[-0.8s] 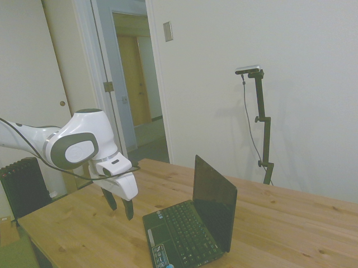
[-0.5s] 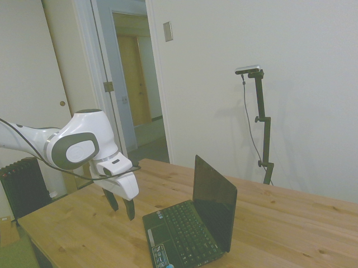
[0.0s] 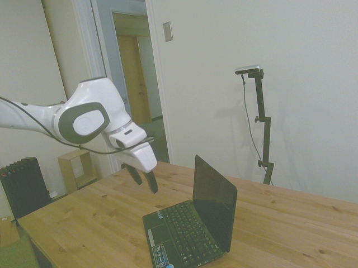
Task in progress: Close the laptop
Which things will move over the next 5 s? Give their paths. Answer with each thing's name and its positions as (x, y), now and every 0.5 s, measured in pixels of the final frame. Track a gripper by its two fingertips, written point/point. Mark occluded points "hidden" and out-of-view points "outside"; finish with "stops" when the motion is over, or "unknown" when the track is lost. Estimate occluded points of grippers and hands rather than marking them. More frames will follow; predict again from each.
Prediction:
black laptop: (195, 220) (195, 220) (195, 220) (195, 220) (195, 220) (195, 220) (195, 220) (195, 220) (194, 220) (188, 220) (185, 221)
gripper: (155, 190)/(141, 183) (196, 160)/(181, 154) (232, 154)/(215, 146) (249, 166)/(233, 154) (234, 178)/(221, 165) (233, 192)/(221, 178) (231, 193)/(220, 181) (226, 189)/(221, 183) (216, 185)/(215, 184) (201, 181)/(201, 181) (204, 184)/(204, 184)

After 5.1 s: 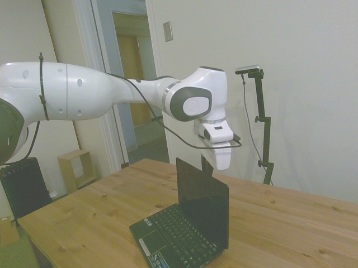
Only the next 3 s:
black laptop: (185, 221) (184, 221) (179, 224) (176, 229) (174, 233) (173, 236) (174, 238)
gripper: (207, 181)/(207, 181) (202, 177)/(202, 177) (184, 181)/(184, 181) (169, 195)/(169, 195) (160, 205)/(160, 205) (153, 218)/(153, 218) (151, 237)/(151, 237)

